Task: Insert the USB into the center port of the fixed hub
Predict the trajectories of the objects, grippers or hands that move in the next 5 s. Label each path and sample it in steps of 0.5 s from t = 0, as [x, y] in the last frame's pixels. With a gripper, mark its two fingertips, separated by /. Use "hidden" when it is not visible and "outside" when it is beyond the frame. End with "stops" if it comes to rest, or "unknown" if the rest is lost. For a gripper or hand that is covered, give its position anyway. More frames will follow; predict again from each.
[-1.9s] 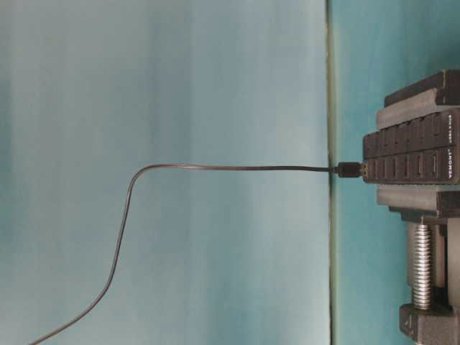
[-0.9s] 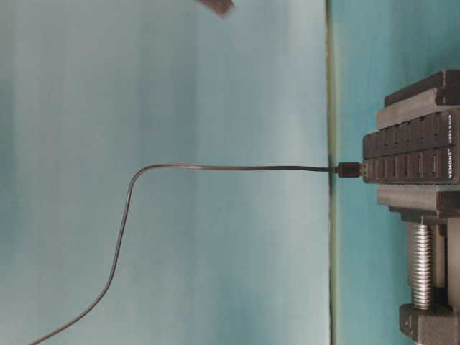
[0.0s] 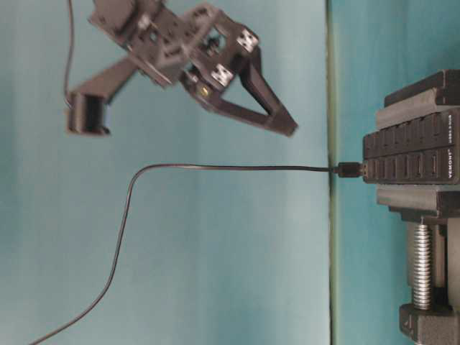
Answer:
black USB plug with cable: [350, 170] [350, 170] [350, 170] [350, 170] [350, 170] [346, 171] [340, 172] [325, 170] [315, 170] [317, 174] [331, 173]
black robot gripper: [293, 132]/[291, 129] [317, 149]/[311, 146] [341, 167]/[331, 164] [349, 172]/[342, 168] [354, 173]/[350, 171] [348, 175]/[345, 173] [338, 178]/[337, 175] [319, 176]/[318, 173] [307, 177]/[306, 173] [308, 181]/[307, 177] [322, 180]/[320, 176]

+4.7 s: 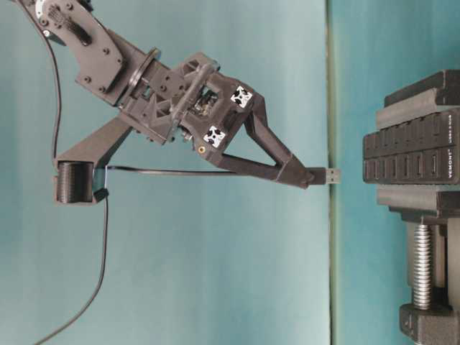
black USB plug with cable: [319, 176] [338, 172] [357, 168] [369, 166] [375, 168] [379, 169] [381, 169] stops
black robot gripper: [310, 183]/[308, 179] [329, 178]/[328, 175] [349, 174]/[347, 170] [361, 172]/[359, 169] [367, 174]/[364, 170] [372, 175]/[369, 171] [375, 177]/[372, 172] [382, 175]/[378, 171] [384, 175]/[380, 171] stops

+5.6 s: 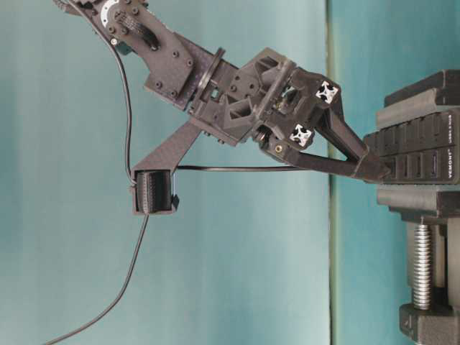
black robot gripper: [387, 175]/[383, 171] [398, 174]/[390, 169] [396, 175]/[383, 168] [388, 176]/[373, 167] [374, 173]/[361, 165] [366, 160]/[353, 153] [358, 154]/[347, 147] stops

